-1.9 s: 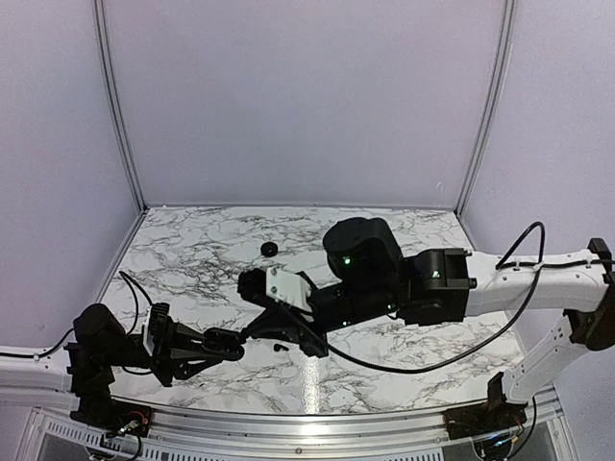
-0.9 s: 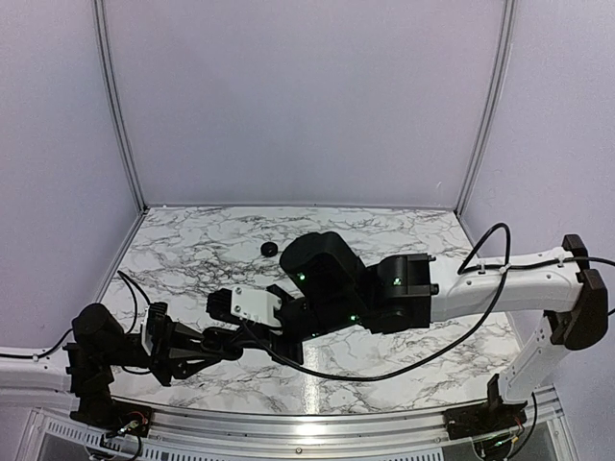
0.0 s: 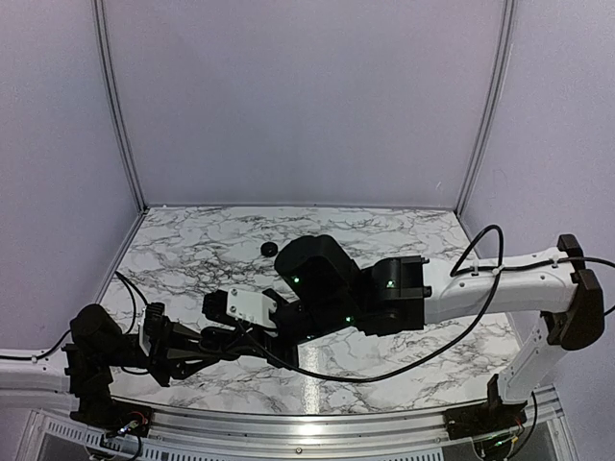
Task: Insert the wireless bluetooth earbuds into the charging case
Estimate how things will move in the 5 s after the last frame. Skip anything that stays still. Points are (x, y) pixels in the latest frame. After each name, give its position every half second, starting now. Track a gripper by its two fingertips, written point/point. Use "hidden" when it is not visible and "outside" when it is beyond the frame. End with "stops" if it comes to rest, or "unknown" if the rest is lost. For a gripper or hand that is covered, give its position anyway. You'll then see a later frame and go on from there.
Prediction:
oval black charging case: (219, 343) (219, 340) (219, 339) (220, 338) (221, 336) (223, 335) (227, 323) hidden hidden hidden (303, 266)
robot's left gripper: (219, 344)/(217, 356) (218, 341)/(217, 353) (220, 341)/(219, 353) (219, 340)/(218, 352) (220, 338)/(219, 350) (220, 337)/(219, 349) (227, 322)/(228, 330) (241, 309)/(243, 313) (248, 309)/(250, 313) (250, 310)/(252, 314) (239, 295)/(249, 308)
robot's right gripper: (229, 352)/(230, 344) (231, 356)/(232, 340) (234, 343)/(235, 331) (235, 341)/(235, 337) (237, 343)/(239, 321) (237, 343)/(240, 305) (236, 353)/(242, 305) (245, 331)/(254, 291) (250, 319)/(256, 289) (252, 317)/(256, 296) (284, 288)/(292, 270)

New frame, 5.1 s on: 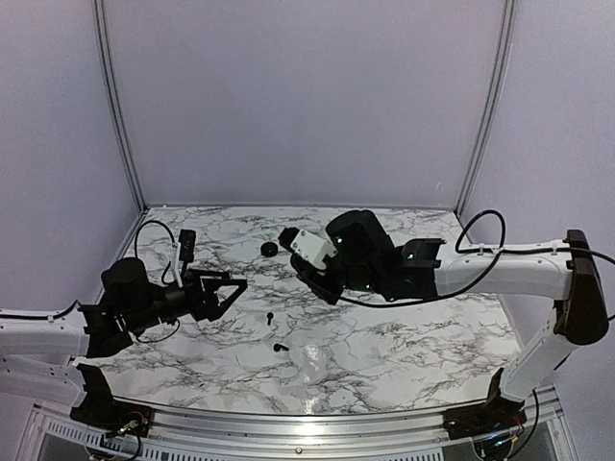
oval black charging case: (303, 266) (338, 273) (367, 285) (364, 286) (364, 286) (364, 286) (364, 286) (364, 286) (364, 286) hidden (364, 286)
round black charging case: (269, 249) (269, 249) (269, 249) (269, 249) (269, 249) (270, 249) (267, 256) (263, 274) (278, 304) (288, 327) hidden
robot's left gripper: (227, 276)/(245, 284) (233, 233)/(265, 240) (251, 233)/(277, 241) (256, 243)/(279, 251) (258, 244)/(278, 250) (261, 246)/(279, 252) (263, 248)/(277, 253) (256, 272)/(268, 282) (280, 295)/(284, 317) (292, 314)/(293, 341) (297, 332)/(295, 359)
robot's right gripper: (301, 276)/(311, 261) (347, 282)/(358, 275) (361, 286)/(373, 281) (361, 293)/(372, 287) (361, 293)/(373, 287) (358, 293)/(376, 284) (358, 264)/(378, 255) (348, 264)/(366, 255) (338, 281)/(348, 276) (319, 317)/(323, 312) (305, 337)/(308, 335)

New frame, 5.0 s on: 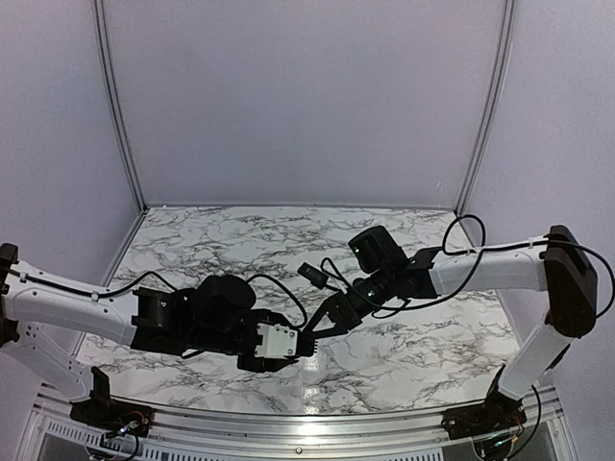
round black charging case: hidden hidden hidden (295, 279) (292, 271) (290, 271) (287, 272) (286, 275) (286, 292) (286, 330) (287, 334)
robot's left gripper: (297, 333)/(295, 359) (298, 335)/(295, 361) (290, 321)/(290, 356) (253, 273)/(279, 320) (269, 266)/(297, 297) (275, 261)/(301, 289) (277, 263)/(301, 289) (279, 267)/(297, 287) (282, 284)/(294, 308) (283, 319)/(286, 345) (285, 323)/(287, 350)
robot's right gripper: (304, 338)/(307, 335) (296, 349)/(297, 348) (294, 343)/(295, 342) (299, 283)/(300, 281) (293, 269)/(295, 268) (292, 272)/(294, 270) (290, 276)/(291, 275) (290, 279)/(291, 278) (290, 295)/(294, 291) (294, 319)/(296, 314) (293, 336)/(295, 331)

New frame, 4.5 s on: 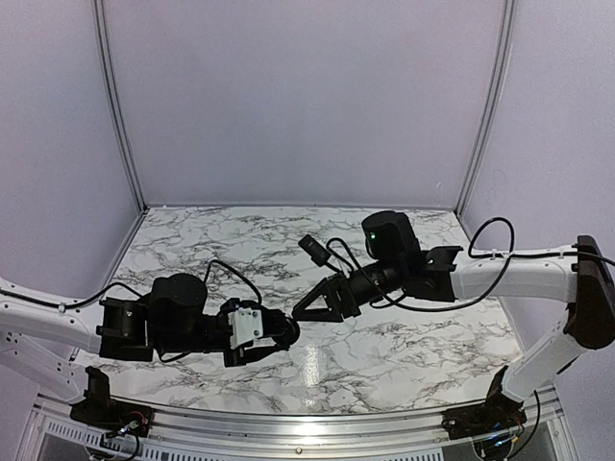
round black charging case: (286, 330) (287, 334) (288, 337) (287, 321) (296, 298) (297, 297) (300, 299) (310, 304) (331, 302) (348, 300) (354, 300)
robot's left gripper: (282, 318)/(286, 345) (285, 323)/(287, 350) (286, 325)/(287, 351) (274, 304)/(283, 358) (256, 278)/(277, 325) (271, 268)/(296, 307) (259, 255)/(286, 283) (234, 252)/(260, 271) (237, 308)/(256, 326) (248, 329)/(261, 347) (257, 336)/(267, 352)
robot's right gripper: (295, 316)/(296, 312) (294, 334)/(295, 330) (290, 339)/(291, 337) (291, 329)/(292, 326) (302, 302)/(302, 296) (302, 303)/(303, 297) (304, 310)/(304, 303) (318, 314)/(318, 306) (346, 314)/(346, 305) (356, 315)/(357, 304) (360, 314)/(361, 303)

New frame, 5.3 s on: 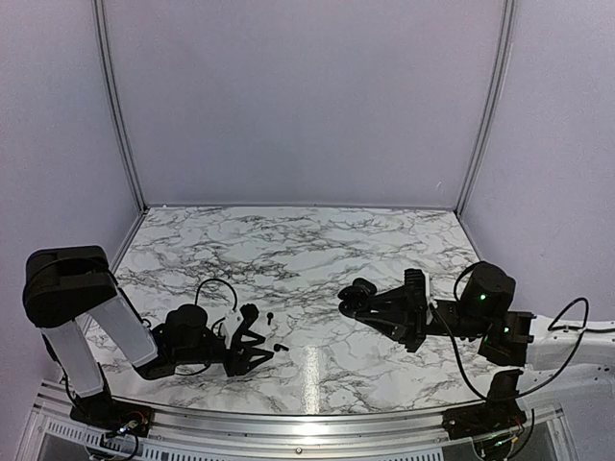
round black charging case: (353, 302) (353, 302) (353, 301) (345, 303) (338, 306) (331, 308) (324, 311) (317, 313) stops
robot's left gripper: (264, 340)/(272, 355) (271, 341)/(278, 354) (279, 343)/(282, 350) (279, 338)/(282, 343) (280, 317)/(283, 324) (290, 315)/(293, 323) (296, 315)/(299, 323) (300, 315)/(302, 323) (303, 312)/(306, 319) stops
robot's right gripper: (357, 316)/(358, 304) (357, 315)/(358, 304) (357, 314)/(358, 303) (351, 313)/(353, 302) (347, 311)/(349, 300) (333, 322)/(335, 310) (324, 321)/(327, 310) (319, 326)/(321, 315) stops

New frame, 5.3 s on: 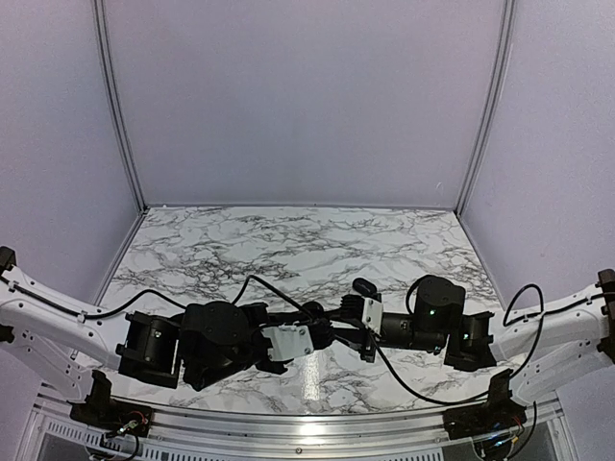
round black charging case: (314, 316) (313, 317) (312, 318) (311, 315) (310, 311) (308, 318) (304, 334) (303, 350) (300, 357) (298, 362) (296, 363)
robot's left gripper: (306, 314)/(309, 322) (305, 315)/(307, 323) (310, 322)/(311, 329) (313, 322)/(316, 335) (315, 317)/(319, 345) (298, 310)/(306, 352) (272, 302)/(283, 357) (283, 319)/(288, 374) (291, 321)/(296, 375) (296, 322)/(300, 372) (300, 324)/(305, 374)
robot's right gripper: (316, 328)/(319, 317) (316, 327)/(319, 317) (314, 330)/(317, 320) (314, 329)/(317, 318) (312, 325)/(315, 314) (312, 324)/(314, 313) (310, 348)/(310, 336) (309, 363)/(307, 351) (306, 371)/(303, 359) (302, 372)/(299, 361) (298, 374)/(296, 363)

